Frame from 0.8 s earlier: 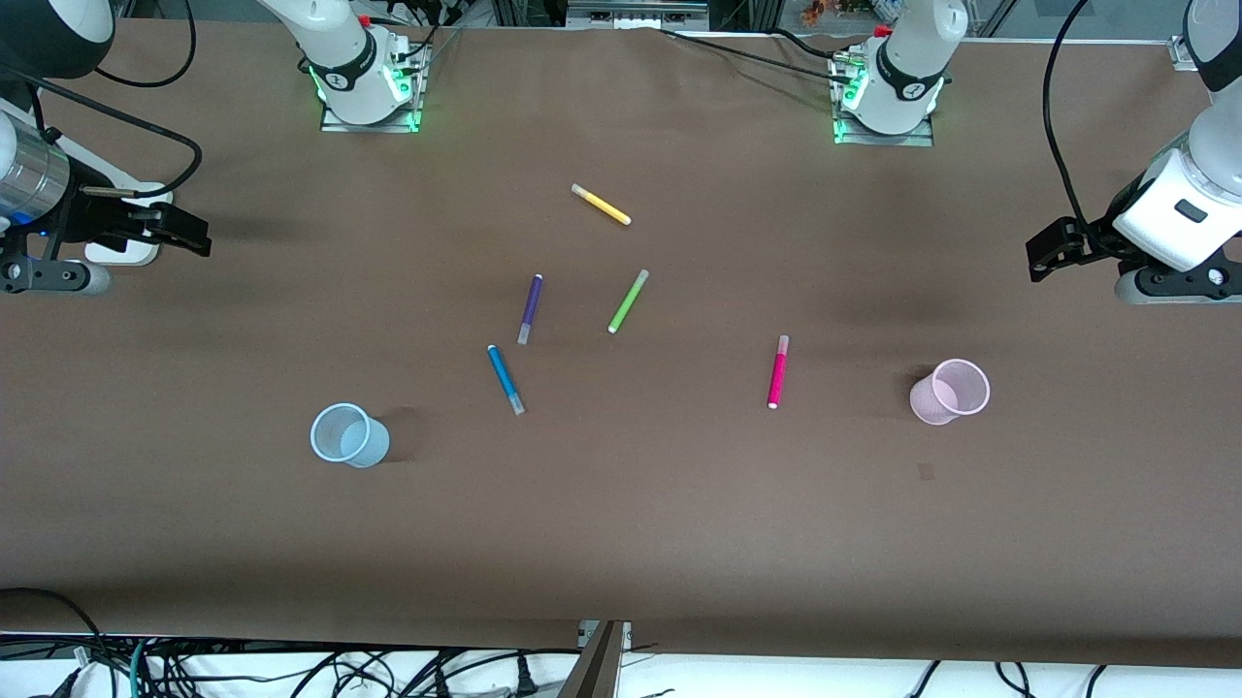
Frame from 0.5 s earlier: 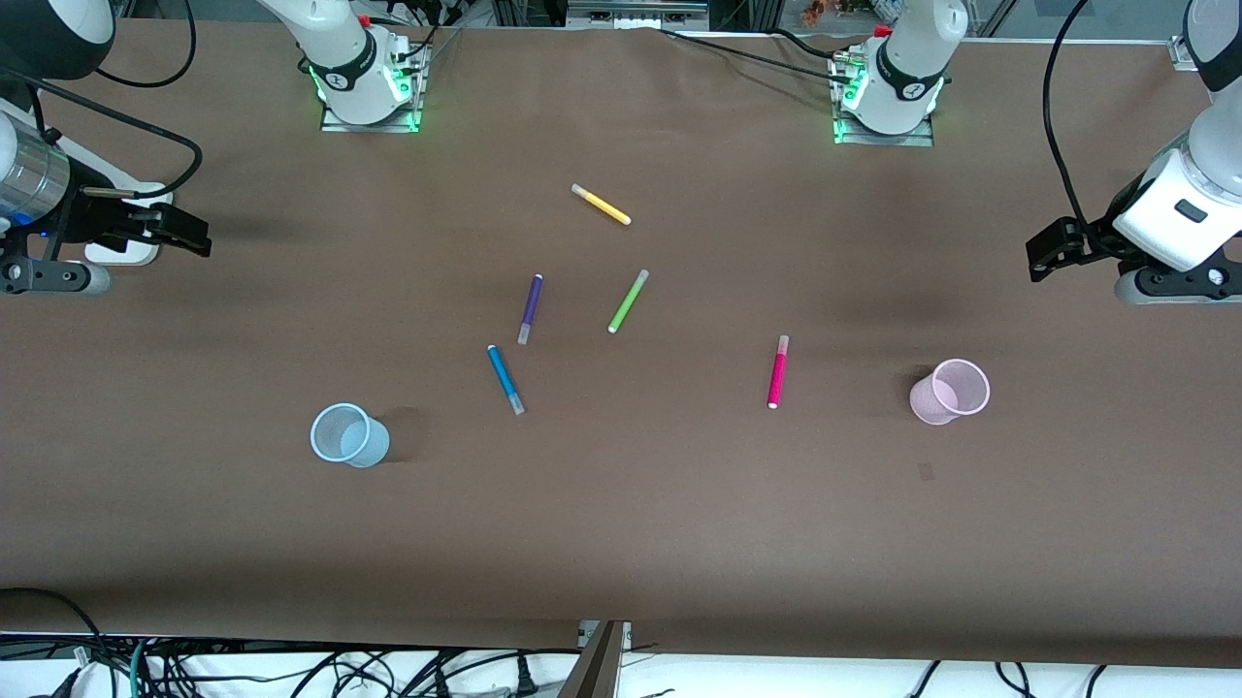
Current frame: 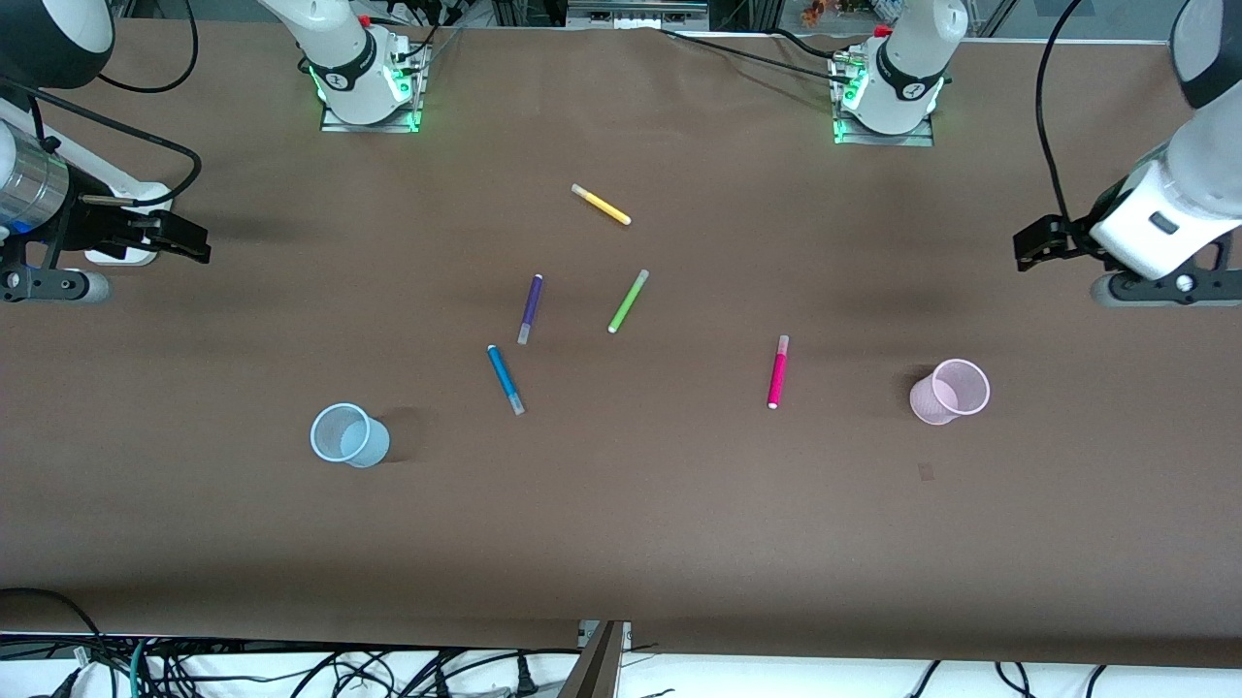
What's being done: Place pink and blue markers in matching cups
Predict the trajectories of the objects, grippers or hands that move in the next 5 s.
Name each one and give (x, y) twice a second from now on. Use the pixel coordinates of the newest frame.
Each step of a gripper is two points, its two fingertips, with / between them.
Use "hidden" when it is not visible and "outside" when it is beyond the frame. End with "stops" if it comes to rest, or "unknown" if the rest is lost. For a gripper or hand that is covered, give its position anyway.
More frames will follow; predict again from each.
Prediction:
blue marker: (505, 380) (505, 380) (505, 380) (505, 380) (505, 380) hidden hidden hidden hidden hidden (379, 414)
robot's left gripper: (1022, 264)/(1102, 263) (915, 284)/(983, 294) (817, 336)/(871, 352) (774, 338)/(822, 356) (757, 337)/(799, 352) (776, 347)/(785, 351) (825, 335)/(835, 339) (975, 319)/(984, 326) (1021, 337)/(1028, 346) (1002, 338)/(1018, 358) (974, 329)/(1022, 372)
robot's right gripper: (126, 252)/(203, 256) (164, 276)/(239, 276) (286, 335)/(353, 326) (376, 379)/(435, 365) (430, 407)/(484, 391) (474, 412)/(524, 396) (500, 409)/(532, 397) (511, 411)/(520, 407) (448, 421)/(457, 415) (410, 420)/(417, 411) (393, 429)/(399, 419)

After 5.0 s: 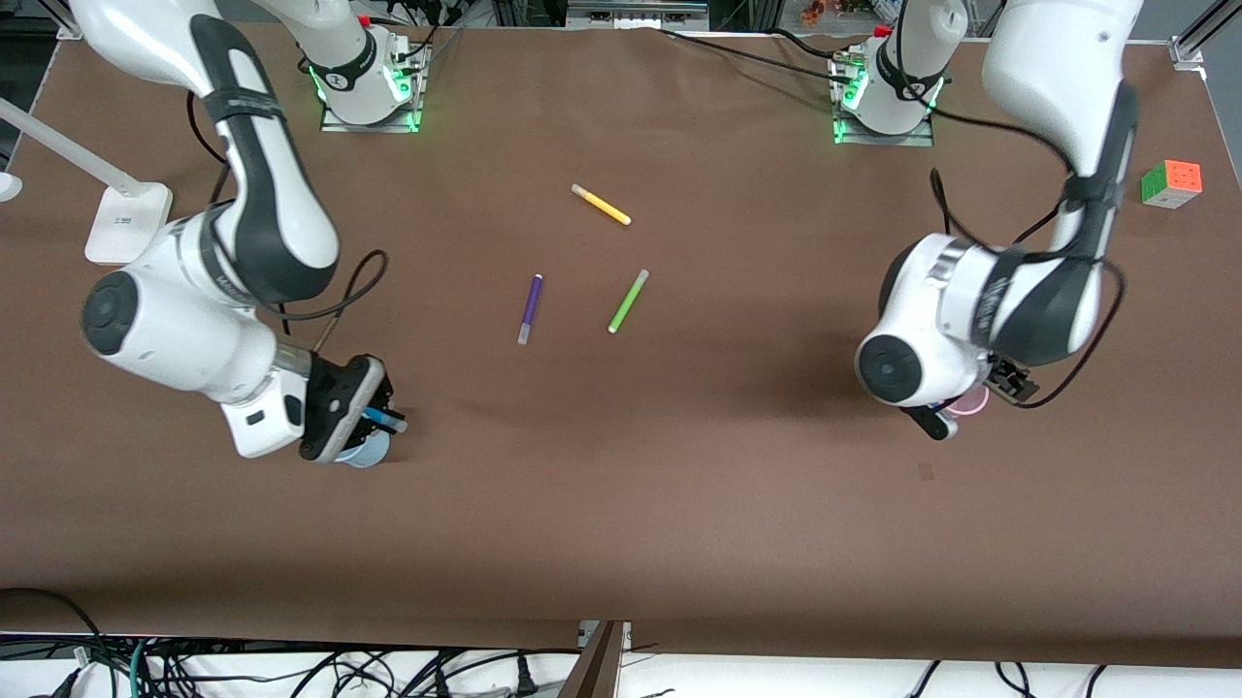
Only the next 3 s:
blue marker: (376, 415) (367, 424) (351, 436) stops
robot's left gripper: (973, 328)/(1022, 371) (965, 319)/(1031, 351) (1043, 295)/(1123, 319) (1042, 274)/(1122, 284) (1035, 261)/(1113, 269) stops
robot's right gripper: (391, 430)/(397, 419) (388, 438)/(393, 427) (370, 449)/(373, 438) (358, 455)/(364, 437) (317, 466)/(346, 412) (258, 427)/(308, 395) (198, 352)/(266, 341)

